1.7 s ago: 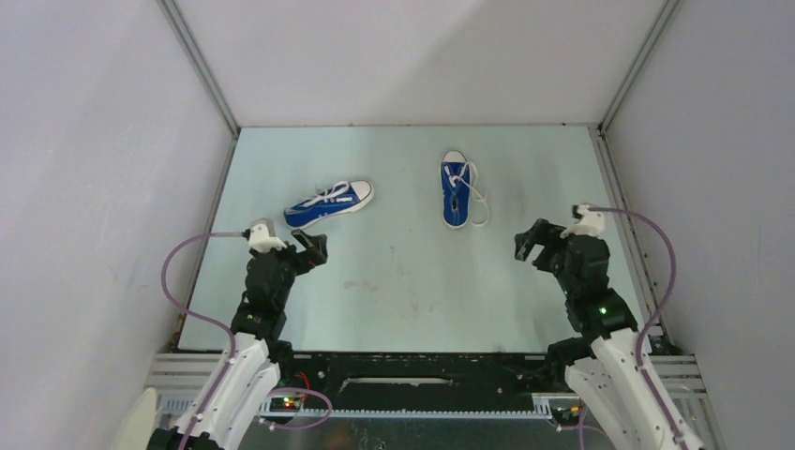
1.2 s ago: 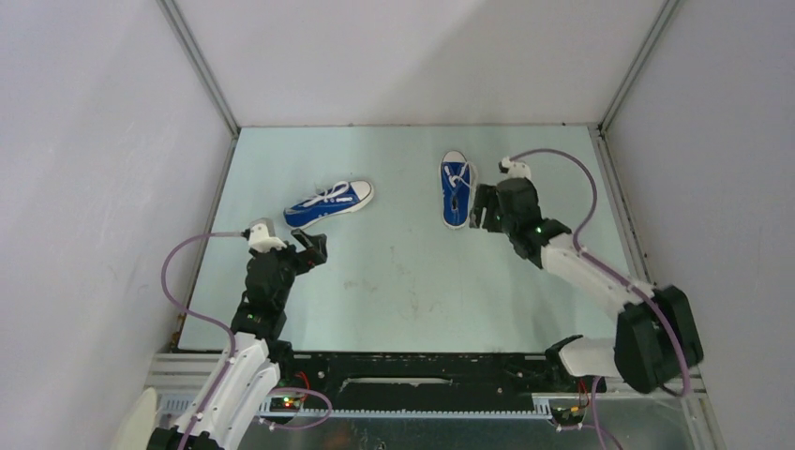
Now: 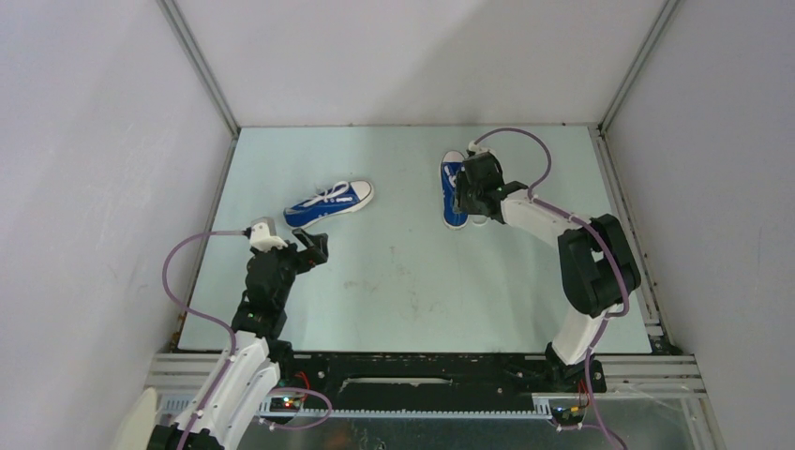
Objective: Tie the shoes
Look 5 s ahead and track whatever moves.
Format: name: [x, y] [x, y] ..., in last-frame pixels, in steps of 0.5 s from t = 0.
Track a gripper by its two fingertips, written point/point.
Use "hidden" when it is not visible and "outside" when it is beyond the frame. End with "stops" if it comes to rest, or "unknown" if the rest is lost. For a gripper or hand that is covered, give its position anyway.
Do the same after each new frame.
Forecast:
blue sneaker with white laces: [456, 189] [455, 190] [450, 204] [436, 236] [427, 256] [427, 256] [427, 256] [427, 256] [428, 259] [429, 268] [430, 271]
robot's left gripper: [296, 244]/[324, 235] [296, 244]/[324, 235] [296, 244]/[324, 235] [313, 247]/[340, 241] [368, 243]/[396, 247] [395, 254]/[423, 260] [397, 267]/[423, 272] [404, 270]/[420, 272] [417, 273]/[417, 273] [420, 285]/[423, 286] [408, 252]/[424, 260]
robot's right gripper: [457, 206]/[471, 207] [449, 211]/[460, 211] [453, 224]/[453, 224] [415, 282]/[429, 278] [459, 246]/[483, 246] [475, 235]/[499, 237] [471, 220]/[487, 221] [474, 231]/[479, 231] [479, 229]/[479, 229] [487, 220]/[487, 220] [480, 199]/[480, 199]

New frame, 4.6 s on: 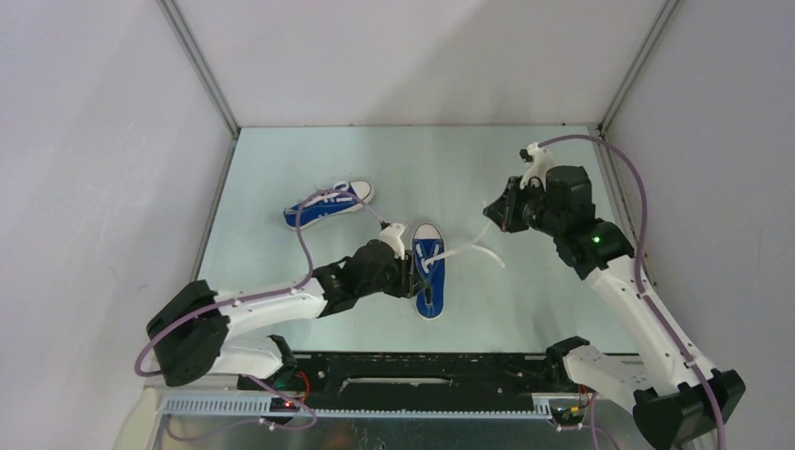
robot's left gripper: [415, 280]/[425, 283] [409, 246]/[424, 253] [428, 239]/[440, 247] [431, 255]/[439, 261] [432, 261]/[432, 261] [428, 261]/[428, 261] [428, 258]/[428, 258] [426, 257]/[426, 257] [425, 254]/[425, 254] [415, 254]/[422, 258] [401, 258]/[414, 260]
robot's right gripper: [485, 210]/[485, 210] [480, 199]/[480, 199] [500, 222]/[500, 222] [499, 249]/[499, 249] [484, 233]/[484, 233] [435, 234]/[435, 234] [428, 260]/[428, 260] [425, 268]/[425, 268] [419, 271]/[419, 271] stops

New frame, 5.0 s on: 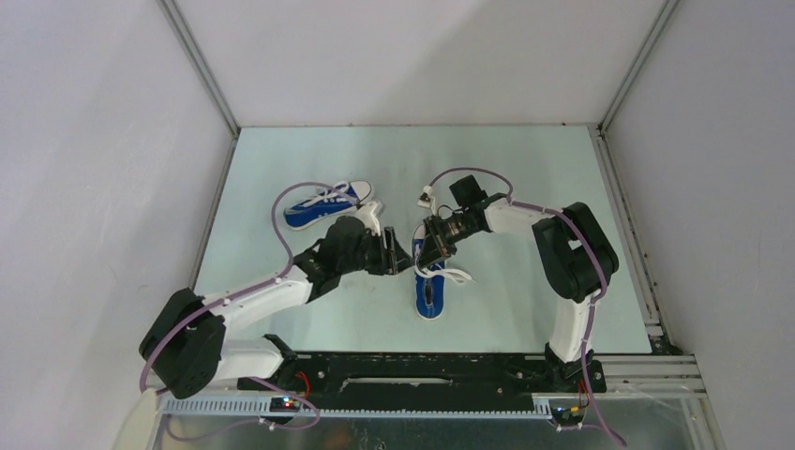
robot's left gripper: [400, 261]/[414, 262] [398, 269]/[407, 255] [408, 264]/[412, 253] [411, 258]/[411, 258] [399, 249]/[399, 249] [387, 239]/[387, 239] [374, 238]/[374, 238] [363, 235]/[363, 235] [363, 235]/[363, 235] [357, 228]/[357, 228] [351, 230]/[351, 230]
robot's right gripper: [416, 268]/[416, 268] [415, 268]/[415, 268] [415, 268]/[415, 268] [415, 267]/[417, 267] [444, 259]/[453, 257] [451, 284]/[467, 276] [458, 283]/[478, 274] [457, 279]/[472, 272] [447, 268]/[468, 254] [440, 279]/[457, 260] [441, 262]/[458, 251]

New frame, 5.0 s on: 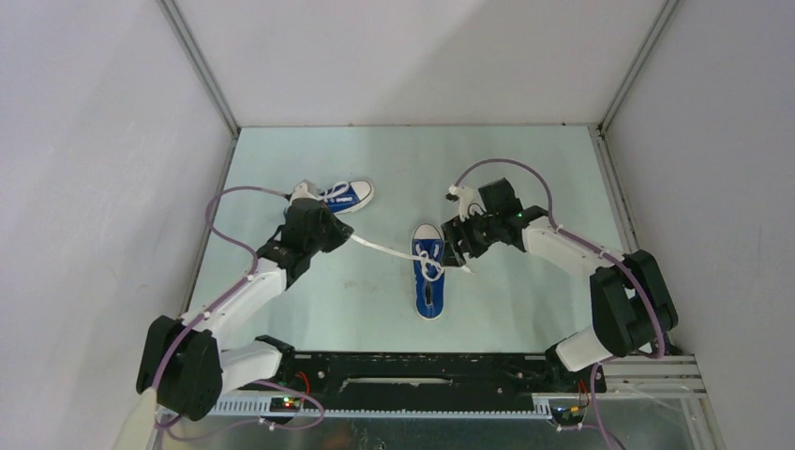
robot's left gripper: [351, 229]/[351, 229] [348, 229]/[348, 229] [347, 232]/[347, 232] [346, 231]/[346, 231] [345, 231]/[345, 231] [319, 235]/[319, 235] [291, 242]/[291, 242] [301, 257]/[304, 254] [357, 240]/[380, 245] [387, 254]/[402, 265] [393, 268]/[404, 281]
robot's right gripper: [441, 263]/[457, 251] [440, 263]/[458, 262] [446, 254]/[465, 267] [454, 247]/[462, 268] [446, 258]/[447, 263] [503, 238]/[503, 238] [534, 247]/[534, 247] [515, 247]/[522, 251] [464, 251]/[479, 243] [456, 257]/[469, 246] [455, 260]/[468, 249]

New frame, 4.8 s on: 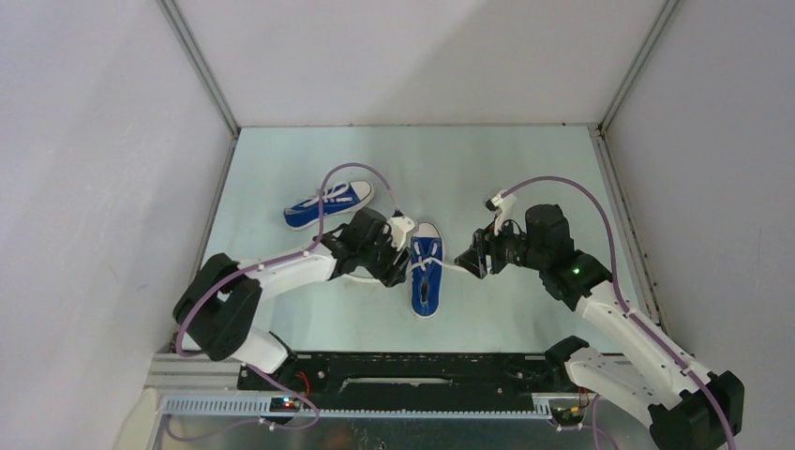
robot's left gripper: [392, 266]/[405, 280] [397, 274]/[402, 279] [397, 267]/[397, 267] [401, 252]/[401, 252] [403, 248]/[403, 248] [403, 248]/[403, 248] [411, 251]/[412, 251] [401, 255]/[412, 258] [407, 248]/[420, 250] [419, 245]/[432, 248] [425, 247]/[425, 247]
robot's right gripper: [455, 259]/[468, 248] [454, 261]/[467, 250] [447, 262]/[458, 251] [421, 263]/[429, 254] [412, 257]/[417, 250] [410, 249]/[410, 249] [418, 238]/[418, 238] stops

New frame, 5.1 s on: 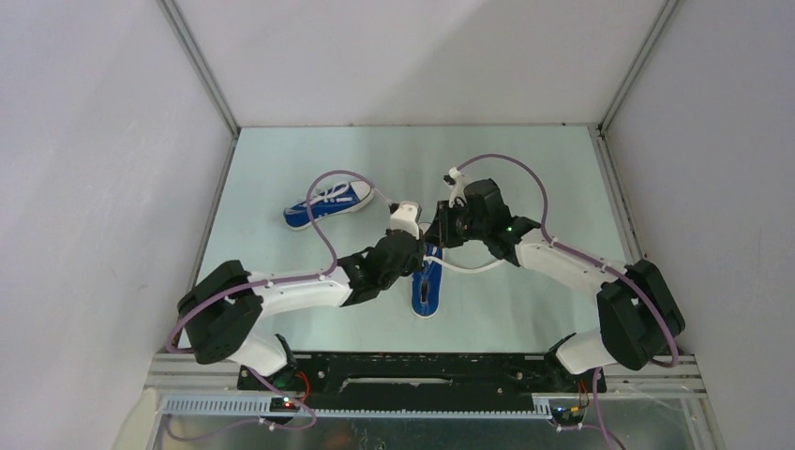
robot's left gripper: [425, 247]/[425, 247] [416, 258]/[416, 258] [420, 253]/[420, 253] [414, 255]/[414, 255] [411, 253]/[411, 253] [405, 251]/[405, 251] [406, 251]/[406, 251] [417, 246]/[417, 246] stops
robot's right gripper: [422, 239]/[425, 238] [446, 236]/[468, 239] [463, 251]/[473, 269] [453, 255]/[457, 272] [451, 259]/[453, 267] [469, 256]/[469, 256] [473, 262]/[473, 262] [448, 253]/[463, 251] [430, 253]/[440, 243] [415, 250]/[419, 244] [414, 250]/[417, 247]

